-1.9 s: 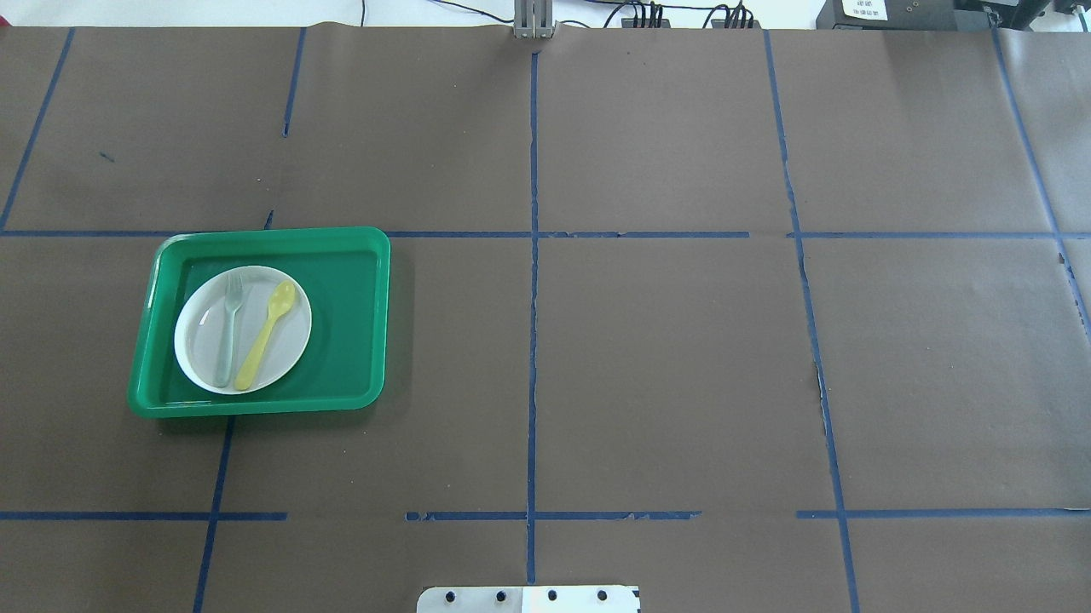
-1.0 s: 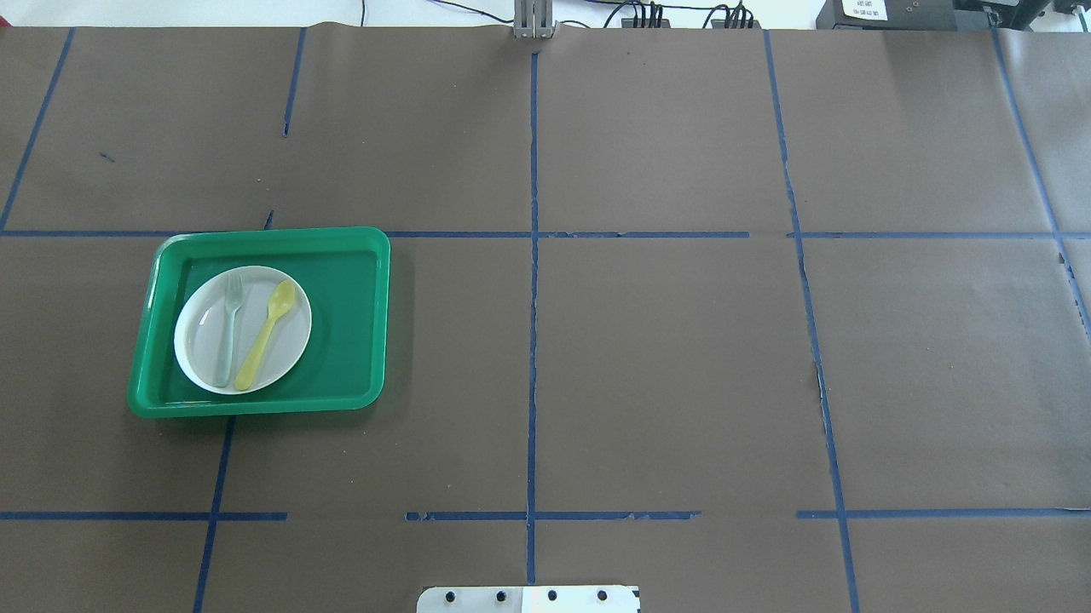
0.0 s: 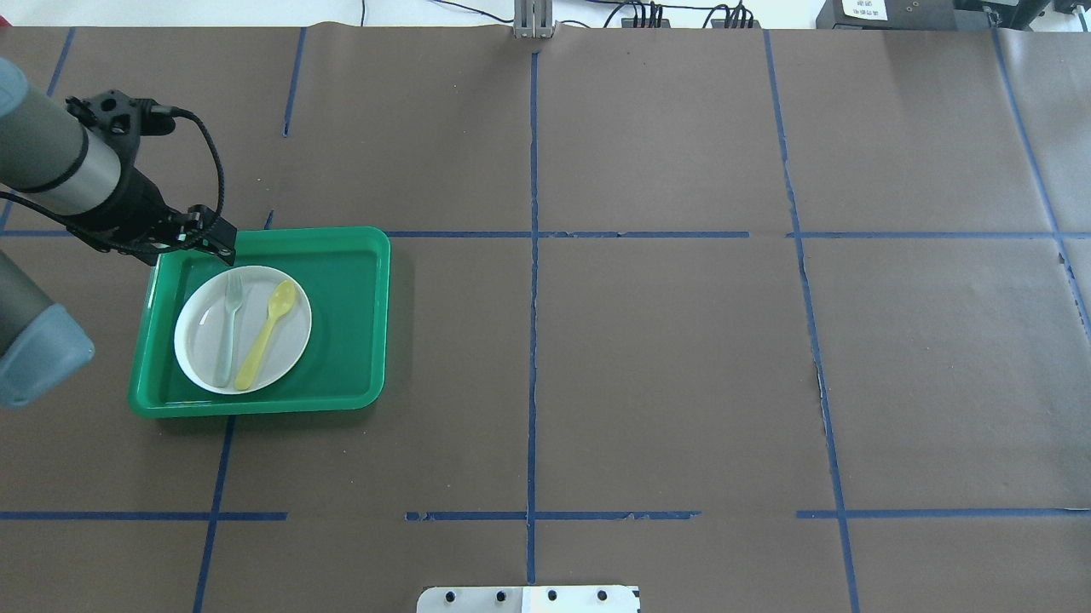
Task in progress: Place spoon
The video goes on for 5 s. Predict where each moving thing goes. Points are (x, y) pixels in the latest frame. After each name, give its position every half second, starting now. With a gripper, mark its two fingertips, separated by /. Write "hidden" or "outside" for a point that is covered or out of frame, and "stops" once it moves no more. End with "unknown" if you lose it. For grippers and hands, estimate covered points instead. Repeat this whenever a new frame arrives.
yellow plastic spoon: (268, 330) (268, 330) (268, 330) (268, 330) (268, 330) (267, 330) (262, 327) (235, 301) (261, 284) (316, 291) (344, 314)
robot's left gripper: (158, 258)/(229, 260) (214, 291)/(278, 292) (235, 318)/(285, 320) (245, 326)/(284, 328) (249, 327)/(285, 329) (262, 328)/(275, 329) (259, 325)/(269, 325) (227, 297)/(237, 297) (246, 277)/(256, 276) (322, 293)/(332, 292) (341, 312)/(351, 310)

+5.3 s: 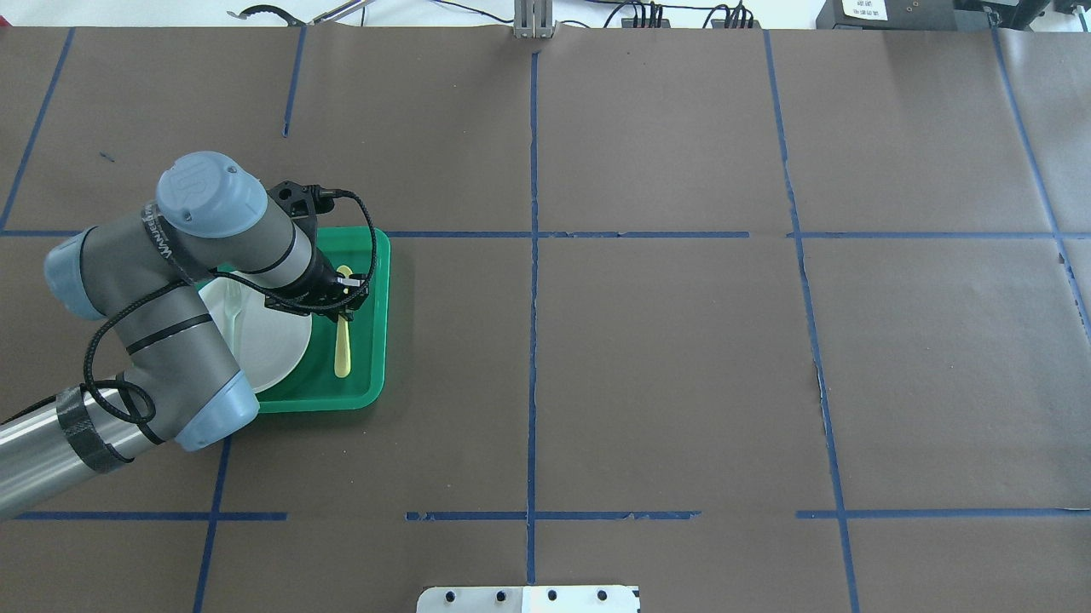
robot's left gripper: (339, 316)/(348, 316) (334, 319)/(351, 317) (304, 296)/(367, 291) (236, 222)/(305, 213) (104, 189)/(173, 201) outside outside outside outside stops

